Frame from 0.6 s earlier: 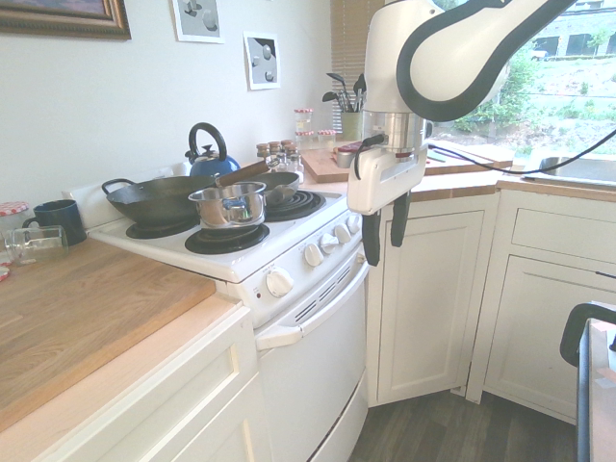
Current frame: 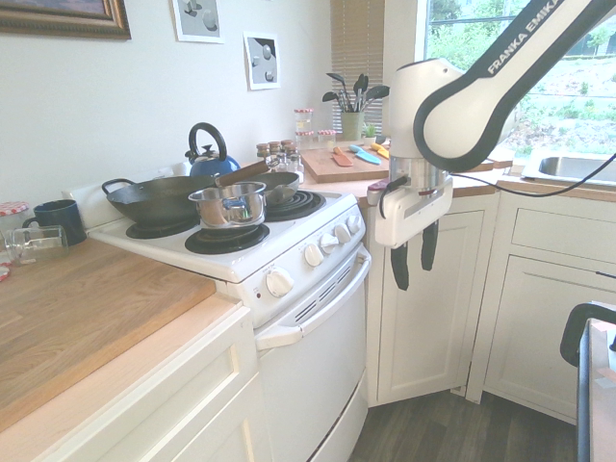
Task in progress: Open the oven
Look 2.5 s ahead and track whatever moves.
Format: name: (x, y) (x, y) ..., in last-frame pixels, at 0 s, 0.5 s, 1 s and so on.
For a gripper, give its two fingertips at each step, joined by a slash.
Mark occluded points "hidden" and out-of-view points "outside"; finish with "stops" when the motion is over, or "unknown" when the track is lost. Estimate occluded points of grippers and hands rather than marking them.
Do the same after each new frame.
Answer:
white oven door: (316, 354) (316, 354) (316, 354) (316, 354) (316, 354) (338, 383)
robot gripper with black fingers: (403, 290)/(427, 270) (361, 332)/(382, 311) (322, 317)/(343, 295) (301, 315)/(323, 295) (313, 327)/(333, 306) (373, 368)/(389, 344)

